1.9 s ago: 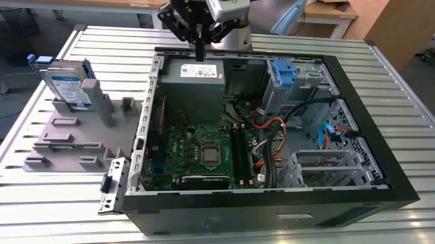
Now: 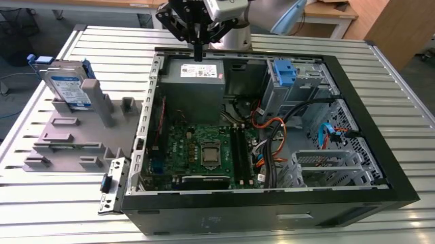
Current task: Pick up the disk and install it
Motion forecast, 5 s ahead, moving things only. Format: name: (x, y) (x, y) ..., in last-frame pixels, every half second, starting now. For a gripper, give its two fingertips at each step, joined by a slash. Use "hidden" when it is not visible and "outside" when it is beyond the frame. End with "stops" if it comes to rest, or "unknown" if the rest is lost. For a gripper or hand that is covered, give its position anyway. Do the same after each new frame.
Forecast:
black robot gripper: (196, 61)/(200, 61) (194, 61)/(198, 61) (192, 61)/(196, 61) (190, 61)/(194, 61) (187, 61)/(191, 61) (183, 61)/(187, 61) (180, 61)/(184, 61) (179, 61)/(183, 61) (177, 61)/(181, 61) stops

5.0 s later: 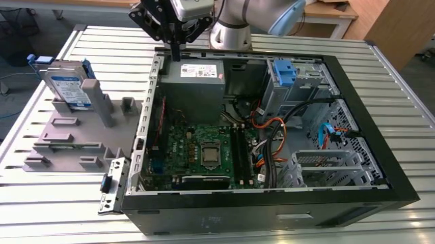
black robot gripper: (175, 61)/(179, 61) (173, 61)/(177, 61) (171, 61)/(175, 61) (169, 61)/(173, 61) (169, 61)/(173, 61) (166, 61)/(171, 61) (164, 60)/(168, 60) stops

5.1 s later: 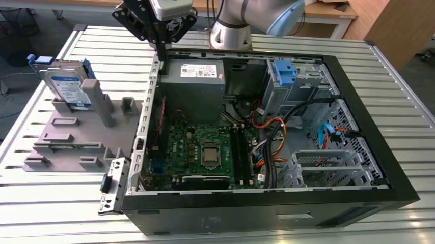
black robot gripper: (160, 60)/(164, 60) (160, 60)/(164, 60) (160, 60)/(164, 60) (157, 60)/(161, 60) (154, 60)/(159, 60) (151, 60)/(156, 60) (148, 60)/(152, 60) (145, 60)/(149, 60) (141, 60)/(145, 60) (137, 60)/(141, 60) (132, 60)/(136, 60)

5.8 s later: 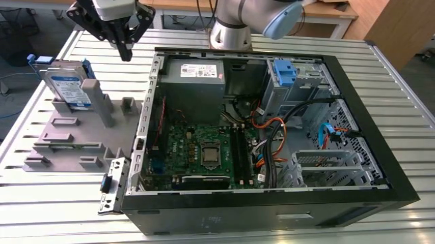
black robot gripper: (124, 60)/(128, 60) (120, 61)/(124, 61) (115, 61)/(119, 61) (110, 61)/(114, 61) (105, 61)/(109, 61) (98, 61)/(102, 61) (93, 61)/(97, 61) (88, 62)/(92, 62) (83, 62)/(87, 62) (79, 62)/(83, 62) (75, 62)/(79, 62)

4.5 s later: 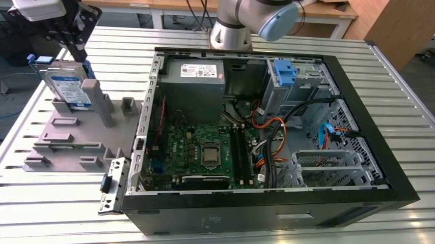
black robot gripper: (79, 62)/(83, 62) (75, 62)/(79, 62) (70, 62)/(75, 62) (67, 62)/(71, 62) (64, 62)/(68, 62) (62, 62)/(66, 62) (61, 62)/(65, 62) (60, 62)/(64, 62) (59, 62)/(63, 62) (57, 62)/(61, 62) (55, 63)/(59, 63)

